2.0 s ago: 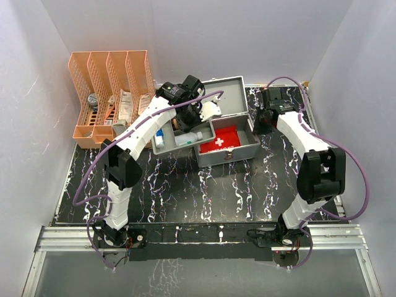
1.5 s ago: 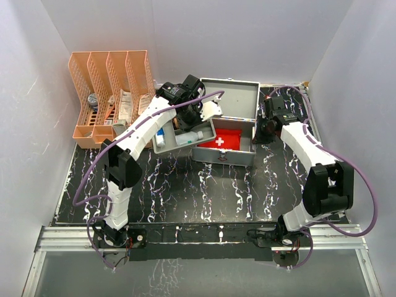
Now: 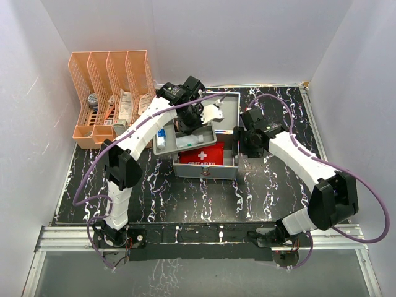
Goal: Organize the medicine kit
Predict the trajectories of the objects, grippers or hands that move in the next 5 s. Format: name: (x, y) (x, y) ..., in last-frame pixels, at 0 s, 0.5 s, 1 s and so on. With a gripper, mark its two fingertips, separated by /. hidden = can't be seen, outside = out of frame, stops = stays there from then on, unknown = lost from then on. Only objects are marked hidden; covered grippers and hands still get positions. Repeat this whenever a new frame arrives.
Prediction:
grey divided tray: (184, 136) (193, 140) (202, 143) (205, 145) (207, 147) (206, 147) stops
white bottle with green label: (189, 140) (198, 145) (206, 149) (210, 152) (213, 154) (211, 154) stops
brown bottle with orange cap: (186, 124) (197, 129) (208, 134) (212, 136) (214, 138) (212, 139) stops
blue and white bandage roll: (161, 139) (170, 139) (179, 140) (183, 143) (186, 145) (184, 146) (183, 147) stops
robot's left gripper: (190, 134)/(190, 134) (199, 136)/(199, 136) (209, 142)/(209, 143) (212, 140)/(212, 141) (214, 145)/(214, 146) (210, 149)/(210, 150) (209, 147)/(209, 147) (210, 150)/(210, 151) (210, 152)/(210, 153) (213, 133)/(215, 150) (208, 111)/(215, 130)
robot's right gripper: (234, 154)/(248, 156) (261, 134)/(284, 142) (269, 141)/(293, 149) (269, 143)/(292, 151) (269, 143)/(292, 151) (268, 144)/(292, 151) (268, 143)/(291, 151) (270, 143)/(293, 151) (270, 144)/(293, 152) (269, 144)/(292, 152) (266, 136)/(288, 143)

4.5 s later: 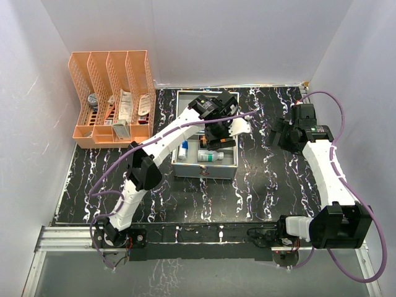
robot's left gripper: (213, 133)/(215, 150) (206, 108)/(214, 126) (163, 81)/(181, 91) (164, 81)/(180, 86) (173, 80)/(182, 82) (173, 87)/(177, 86) (178, 93)/(178, 89) (179, 93)/(178, 89) (181, 97)/(184, 94) (186, 101)/(189, 97) (189, 96)/(188, 91)
robot's right gripper: (269, 144)/(292, 152) (266, 135)/(288, 143) (243, 111)/(265, 116) (232, 94)/(254, 101) (236, 87)/(255, 97) (231, 90)/(249, 100) (222, 91)/(239, 99) (222, 92)/(238, 99) (222, 94)/(238, 100) (219, 95)/(235, 101) (221, 97)/(237, 102)

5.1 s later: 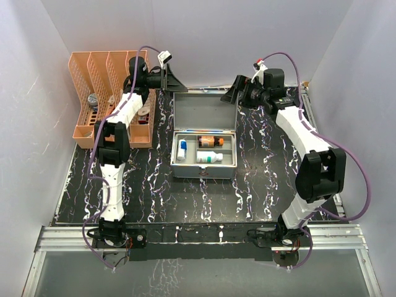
grey metal medicine case: (204, 134) (205, 138) (205, 141) (206, 141) (206, 144) (207, 154) (207, 154) (207, 154) (207, 154) (203, 153) (196, 149)
robot's left gripper: (190, 95)/(189, 90) (192, 99)/(189, 95) (190, 103)/(187, 99) (192, 105)/(188, 101) (193, 101)/(196, 101) (192, 131)/(199, 132) (180, 129)/(193, 134) (178, 127)/(192, 135) (181, 131)/(193, 138) stops
robot's right gripper: (221, 99)/(237, 103) (222, 107)/(238, 111) (227, 120)/(243, 123) (235, 139)/(253, 143) (235, 137)/(253, 141) (234, 137)/(252, 141) (236, 139)/(255, 143) (232, 148)/(252, 153) (235, 156)/(251, 160) (225, 148)/(238, 153) (221, 134)/(225, 136)

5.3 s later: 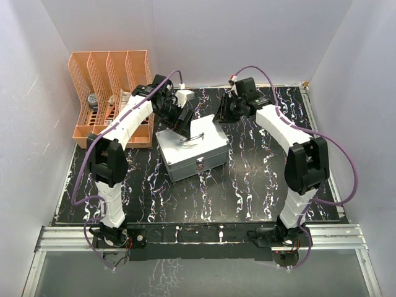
robot's right gripper: (214, 121)/(217, 122) (209, 115)/(212, 115) (212, 112)/(221, 112) (235, 125)/(256, 128) (232, 166)/(237, 165) (222, 166)/(225, 165) (215, 159)/(217, 158) (213, 161)/(215, 161) (211, 175)/(222, 165) (210, 176)/(216, 161) (207, 174)/(210, 158)

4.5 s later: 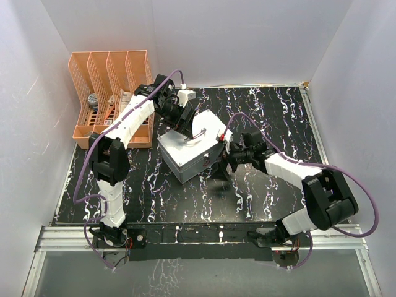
robot's right gripper: (210, 176)/(216, 160) (207, 174)/(210, 158) (206, 177)/(210, 160) (206, 178)/(210, 161) (208, 180)/(212, 164) (208, 181)/(212, 164) (206, 180)/(211, 163) (205, 177)/(209, 161) (204, 176)/(209, 161) (203, 173)/(208, 158) (202, 172)/(208, 157)

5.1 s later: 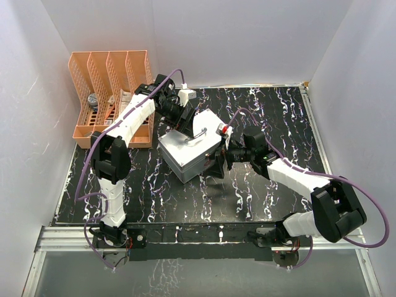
robot's right gripper: (203, 171)/(208, 157) (202, 170)/(208, 156) (200, 165)/(206, 150) (202, 162)/(211, 147) (208, 171)/(215, 153) (211, 178)/(215, 159) (210, 178)/(215, 160) (209, 179)/(213, 161) (209, 180)/(212, 162) (209, 181)/(212, 163) (209, 183)/(213, 165)

